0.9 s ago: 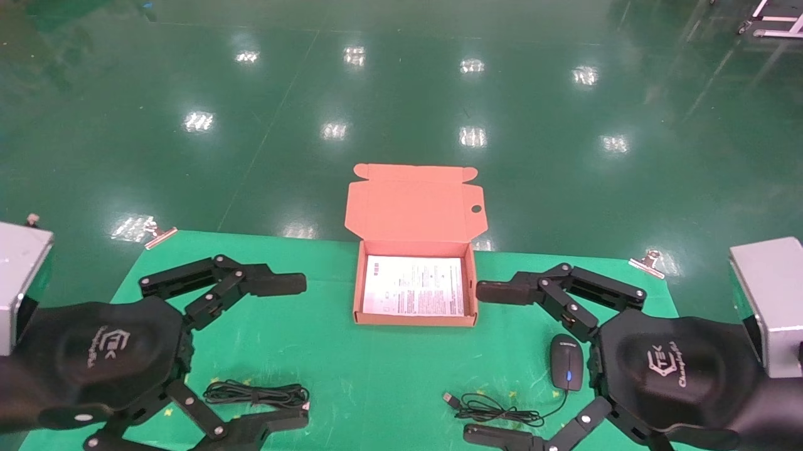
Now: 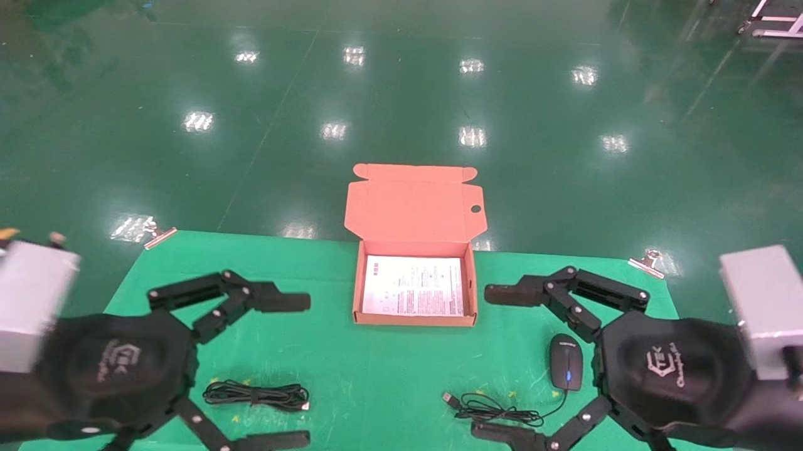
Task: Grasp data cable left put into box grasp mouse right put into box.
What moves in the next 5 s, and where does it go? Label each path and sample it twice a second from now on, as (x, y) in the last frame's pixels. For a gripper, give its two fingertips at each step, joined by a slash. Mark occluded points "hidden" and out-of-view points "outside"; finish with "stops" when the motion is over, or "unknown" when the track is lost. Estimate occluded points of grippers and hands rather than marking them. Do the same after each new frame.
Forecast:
black bundled data cable: (256, 395) (256, 395) (256, 395) (256, 395) (256, 395) (256, 395) (257, 395) (257, 396) (255, 393) (250, 353) (254, 253)
black wired mouse: (566, 362) (566, 362) (566, 362) (566, 362) (566, 362) (566, 362) (566, 362) (566, 362) (566, 361) (569, 346) (550, 289)
robot's left gripper: (303, 431)/(306, 326) outside/(311, 370) (261, 436)/(287, 372) (251, 434)/(272, 378) (246, 429)/(257, 377) (250, 424)/(254, 376) (252, 421)/(255, 375) (255, 416)/(257, 381) (257, 406)/(258, 391) (250, 364)/(250, 358) (256, 262)/(255, 256)
robot's right gripper: (490, 422)/(493, 319) outside/(492, 368) outside/(521, 391) outside/(526, 398) (529, 443)/(513, 390) (525, 442)/(511, 391) (523, 440)/(511, 392) (519, 433)/(511, 400) (515, 423)/(512, 410) (523, 378)/(522, 374) (540, 246)/(540, 242)

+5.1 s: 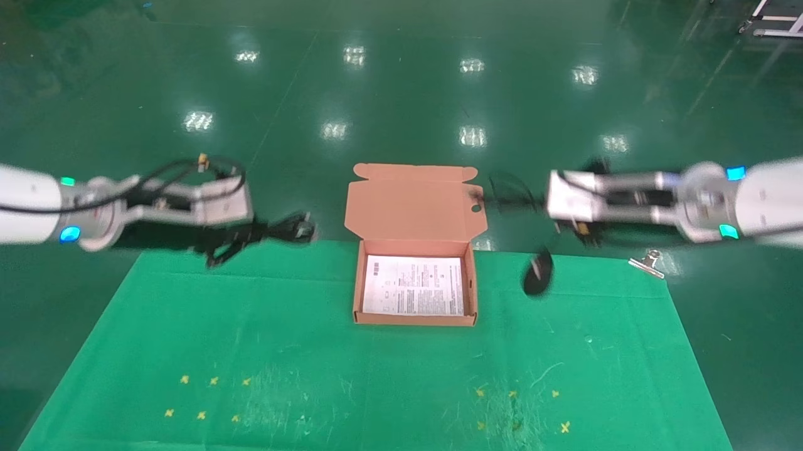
black bundled data cable: (258, 232) (284, 120) (269, 148) (222, 185) (216, 188) (216, 188) (241, 199) (334, 227) (394, 248) (417, 267) (415, 267)
black wired mouse: (538, 272) (452, 159) (478, 198) (429, 248) (384, 263) (404, 294) (409, 298) stops
robot's left gripper: (261, 239)/(260, 233) (278, 143)/(276, 136) (257, 158)/(256, 152) (213, 192)/(212, 186) (203, 197)/(202, 192) (203, 197)/(202, 192) (237, 210)/(236, 204) (326, 234)/(325, 229) (384, 252)/(384, 247) (408, 270)/(408, 265) (409, 271)/(409, 263)
robot's right gripper: (530, 216)/(530, 212) (465, 112)/(465, 108) (444, 130)/(445, 126) (416, 188)/(417, 184) (393, 223)/(394, 220) (418, 255)/(419, 252) (428, 264)/(430, 259) (475, 243)/(482, 223) (525, 240)/(539, 204) (529, 249)/(547, 204) (529, 249)/(547, 204)

